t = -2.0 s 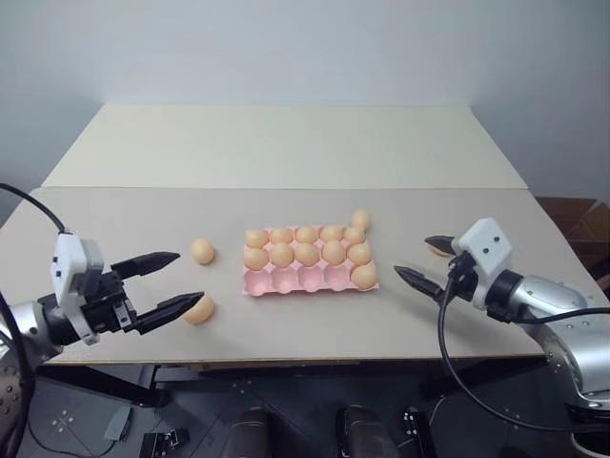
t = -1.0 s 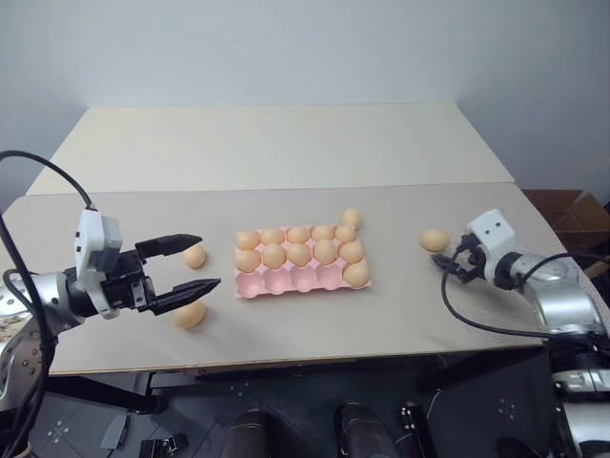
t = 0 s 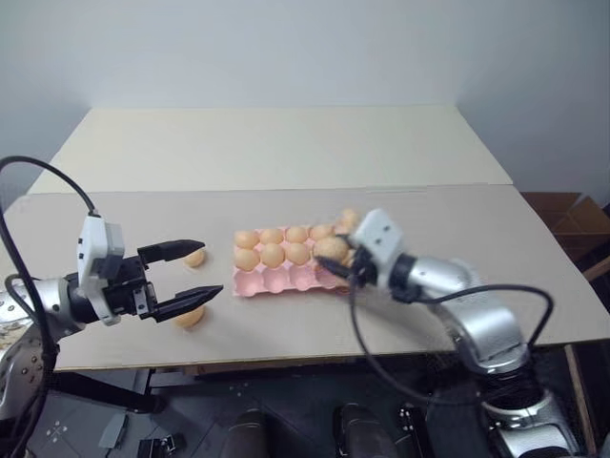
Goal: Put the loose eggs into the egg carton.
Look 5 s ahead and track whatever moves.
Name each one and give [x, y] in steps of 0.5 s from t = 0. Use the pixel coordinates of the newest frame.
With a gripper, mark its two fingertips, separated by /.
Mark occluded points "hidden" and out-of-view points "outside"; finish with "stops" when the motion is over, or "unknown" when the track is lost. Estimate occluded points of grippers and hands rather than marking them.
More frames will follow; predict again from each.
light brown egg: [331, 251] [330, 271] [331, 274] [327, 273] [324, 273] [316, 275] [309, 278] [311, 278] hidden [315, 278] [313, 278]
light brown egg: [350, 219] [352, 219] [353, 219] [349, 219] [349, 217] [350, 212] [347, 215] [323, 212] [291, 258] [288, 275] [286, 276]
pink egg carton: [299, 260] [301, 260] [302, 260] [298, 260] [296, 261] [287, 262] stops
left gripper: [206, 244]/[224, 286] [207, 244]/[225, 287] [198, 247]/[216, 288] [173, 252]/[192, 291] [182, 247]/[201, 286] [184, 248]/[203, 287] [185, 247]/[204, 287] [187, 244]/[206, 284] [186, 244]/[204, 284] [181, 249]/[199, 288] [152, 267]/[171, 304]
right gripper: [336, 236]/[315, 258] [330, 251]/[307, 280] [391, 234]/[365, 267] [440, 241]/[413, 271] [382, 199]/[356, 221] [357, 201]/[333, 215] [351, 205]/[328, 219] [321, 203]/[298, 221] [287, 239]/[265, 269] [326, 220]/[303, 257] [391, 248]/[376, 292]

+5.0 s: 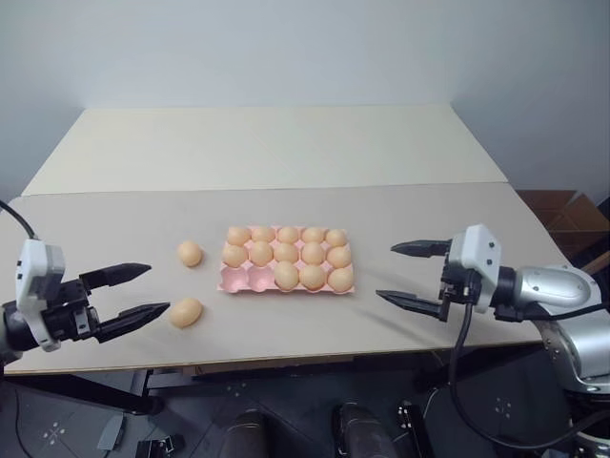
light brown egg: [186, 312] [192, 309] [189, 293] [230, 274] [259, 279] [262, 279] [264, 279] stops
light brown egg: [190, 253] [195, 251] [195, 251] [196, 252] [192, 255] [193, 254] [195, 253] [198, 245] [207, 240] [223, 258] [239, 276]
left gripper: [152, 267]/[171, 304] [177, 292]/[201, 320] [186, 281]/[207, 298] [207, 243]/[230, 266] [213, 219]/[238, 251] [203, 227]/[231, 249] [193, 235]/[224, 248] [193, 234]/[224, 243] [188, 228]/[215, 244] [162, 248]/[187, 271] [135, 267]/[159, 299]
right gripper: [391, 248]/[376, 292] [391, 243]/[374, 286] [392, 232]/[371, 275] [391, 229]/[369, 271] [390, 225]/[366, 266] [389, 228]/[365, 269] [387, 230]/[364, 272] [388, 228]/[364, 270] [391, 228]/[367, 269] [395, 235]/[372, 276] [398, 242]/[377, 283]

